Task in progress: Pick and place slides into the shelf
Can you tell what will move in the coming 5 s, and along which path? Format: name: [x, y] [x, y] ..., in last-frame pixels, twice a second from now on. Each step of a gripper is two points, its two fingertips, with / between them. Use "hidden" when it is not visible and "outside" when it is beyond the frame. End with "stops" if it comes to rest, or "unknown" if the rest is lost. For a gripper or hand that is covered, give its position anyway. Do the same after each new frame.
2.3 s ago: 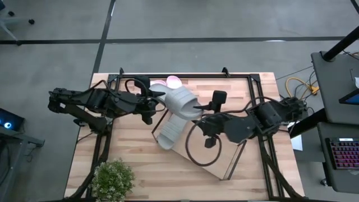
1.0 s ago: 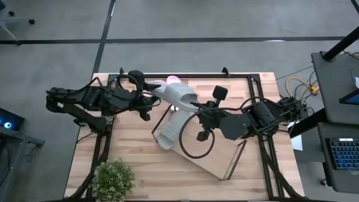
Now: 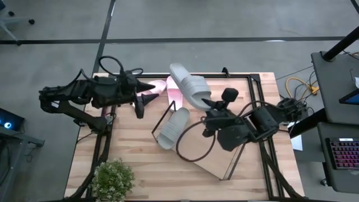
grey slide sandal: [191, 88] [192, 86] [194, 83] [194, 86] [193, 90] [192, 90] [192, 87] [190, 84] [189, 82] [188, 78] [185, 74]
robot's left gripper: [155, 86]/[158, 93] [159, 82]/[161, 85] [173, 87]/[175, 87] [177, 82]/[177, 81] [179, 79]/[180, 77] [182, 77]/[182, 76] [181, 73]/[181, 73] [180, 69]/[180, 69] [177, 65]/[177, 65] [176, 63]/[175, 63] [172, 54]/[171, 54]

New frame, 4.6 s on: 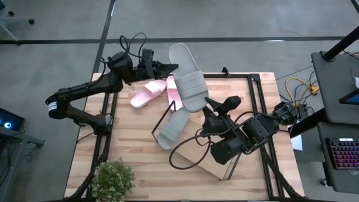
grey slide sandal: [188, 78] [185, 73] [182, 68] [183, 71] [183, 73] [183, 75] [184, 76] [186, 77] [189, 76] [193, 74] [198, 72]
robot's left gripper: [176, 62]/[175, 62] [172, 54]/[171, 54] [172, 56]/[172, 56] [174, 60]/[174, 60] [175, 63]/[175, 63] [175, 64]/[175, 63] [175, 64]/[175, 64] [175, 64]/[175, 63] [176, 65]/[175, 64] [175, 60]/[173, 59] [159, 49]/[156, 55]
robot's right gripper: [203, 104]/[206, 100] [205, 106]/[209, 99] [204, 96]/[210, 90] [198, 93]/[202, 87] [196, 87]/[200, 81] [194, 82]/[197, 78] [198, 79]/[198, 79] [203, 81]/[203, 81] [202, 82]/[202, 82] [207, 78]/[207, 78] [215, 73]/[215, 73]

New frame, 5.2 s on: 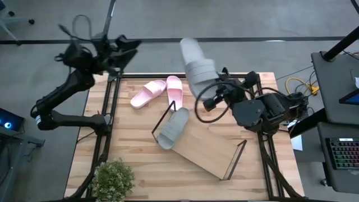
grey slide sandal: [200, 71] [188, 90] [194, 98] [200, 105] [203, 113] [200, 118] [195, 123] [190, 127] [192, 129] [195, 129] [198, 128]
robot's left gripper: [142, 42]/[139, 50] [125, 42]/[123, 52] [126, 44]/[126, 54] [133, 45]/[132, 54] [139, 45]/[139, 54] [141, 45]/[141, 54] [143, 46]/[144, 54] [144, 46]/[144, 55] [144, 46]/[145, 55] stops
robot's right gripper: [215, 73]/[215, 73] [202, 92]/[202, 92] [189, 122]/[189, 122] [201, 122]/[201, 122] [212, 110]/[212, 110] [212, 119]/[212, 119] [203, 127]/[203, 127] [197, 131]/[197, 131] [198, 125]/[198, 125] [202, 127]/[202, 127] [209, 129]/[209, 129]

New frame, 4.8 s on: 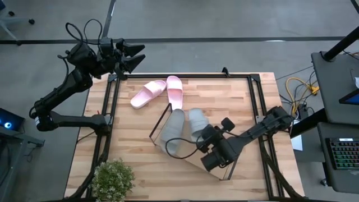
grey slide sandal: [199, 127] [196, 130] [192, 134] [189, 137] [187, 139] [187, 139] [187, 140] [187, 140] [187, 140] [183, 140] [177, 139]
grey slide sandal: [172, 132] [172, 132] [171, 133] [171, 133] [169, 135] [169, 135] [169, 135] [169, 135] [169, 135] [166, 134] [161, 132]
wooden shelf with black handles: [196, 145] [196, 145] [196, 145] [195, 145] [194, 146] [194, 146] [194, 146] [194, 146] [194, 146] [191, 145] [187, 144]
robot's left gripper: [145, 47]/[145, 55] [147, 49]/[148, 57] [147, 49]/[148, 57] [147, 49]/[148, 57] [147, 49]/[147, 58] [146, 51]/[146, 60] [141, 60]/[139, 69] [132, 62]/[128, 72] stops
robot's right gripper: [208, 126]/[208, 126] [208, 132]/[208, 132] [203, 137]/[203, 137] [194, 142]/[194, 142] [192, 150]/[195, 148] [185, 153]/[194, 149] [196, 144]/[197, 143] [202, 146]/[202, 146] [202, 146]/[202, 146] [196, 146]/[196, 146] [185, 143]/[185, 143]

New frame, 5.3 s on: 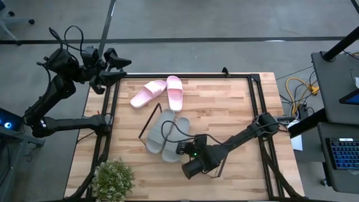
robot's left gripper: [131, 62]/[127, 73] [131, 62]/[127, 73] [135, 62]/[131, 72] [135, 61]/[133, 71] [146, 60]/[145, 71] [163, 56]/[164, 65] [177, 60]/[178, 67] [173, 75]/[176, 82] [154, 69]/[158, 79] [143, 76]/[144, 86] [148, 86]/[147, 94]
robot's right gripper: [186, 142]/[186, 142] [169, 137]/[169, 137] [163, 134]/[163, 134] [188, 117]/[188, 117] [208, 98]/[208, 98] [229, 91]/[229, 91] [238, 95]/[238, 91] [234, 97]/[234, 91] [229, 96]/[230, 90] [220, 99]/[221, 93] [220, 98]/[221, 92]

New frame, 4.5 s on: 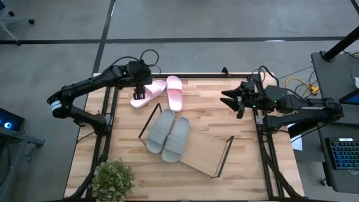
pink slide sandal: [149, 94] [149, 94] [149, 94] [149, 94] [149, 94] [149, 94] [150, 94] [150, 94] [147, 90] [147, 78] [157, 68]
robot's left gripper: [143, 76]/[144, 86] [148, 86]/[147, 94] [149, 88]/[149, 95] [147, 88]/[146, 94] [149, 85]/[149, 91] [150, 83]/[151, 89] [152, 87]/[152, 87] [150, 85]/[150, 85] [147, 81]/[147, 81] [145, 71]/[145, 71] [153, 60]/[153, 60]

